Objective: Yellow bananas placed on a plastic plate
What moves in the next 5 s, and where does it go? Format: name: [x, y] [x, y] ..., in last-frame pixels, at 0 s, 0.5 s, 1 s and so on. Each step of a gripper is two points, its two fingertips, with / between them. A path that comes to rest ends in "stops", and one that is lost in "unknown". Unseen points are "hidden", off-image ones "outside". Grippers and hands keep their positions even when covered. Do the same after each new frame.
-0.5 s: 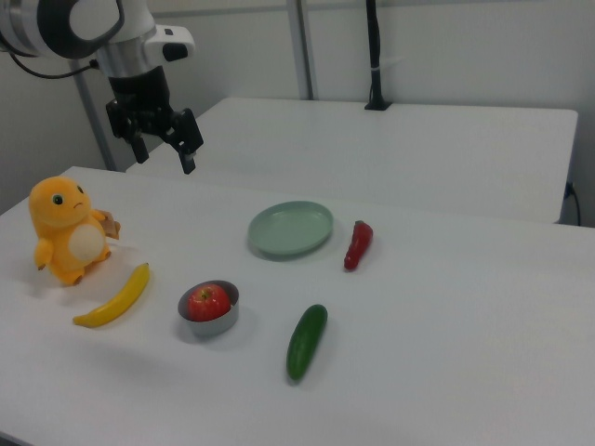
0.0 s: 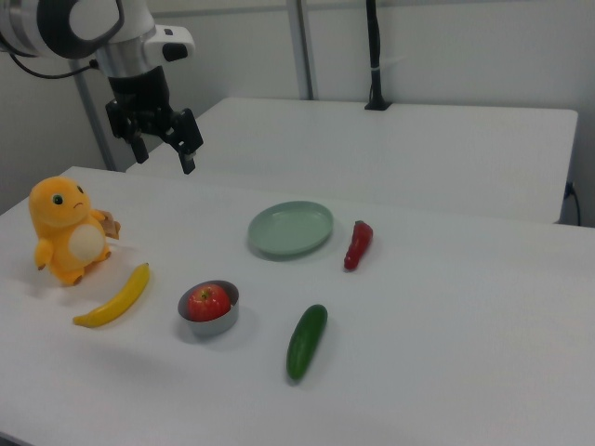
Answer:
yellow banana: [119, 301] [119, 301] [119, 301] [119, 301] [119, 301] [119, 301] [119, 301] [128, 290] [149, 265] [169, 240] [207, 222]
gripper: [190, 170]/[148, 161] [191, 171]/[148, 162] [188, 186]/[146, 177] [150, 218]/[107, 212] [115, 265]/[72, 259] [123, 289]/[85, 280] [132, 295]/[97, 283] [136, 304]/[105, 295] [131, 305]/[119, 303] [160, 264]/[149, 260] [233, 221]/[222, 217]

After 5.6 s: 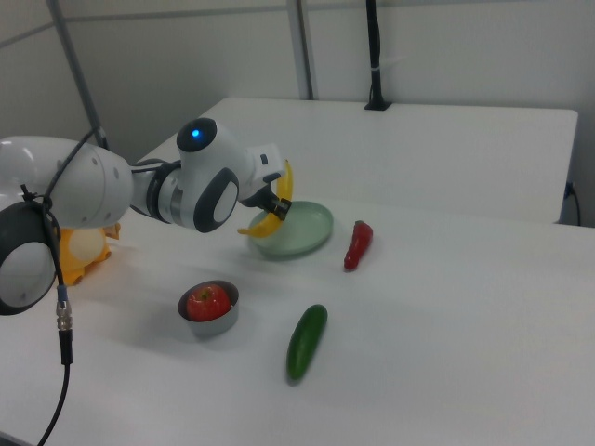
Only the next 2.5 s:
yellow banana: [275, 206] [285, 216] [296, 227] [299, 230] stops
gripper: [285, 217]/[275, 212] [301, 223]/[288, 218] [310, 218]/[278, 205] [290, 190]/[257, 178] [231, 173]/[195, 161] [163, 172]/[125, 161]

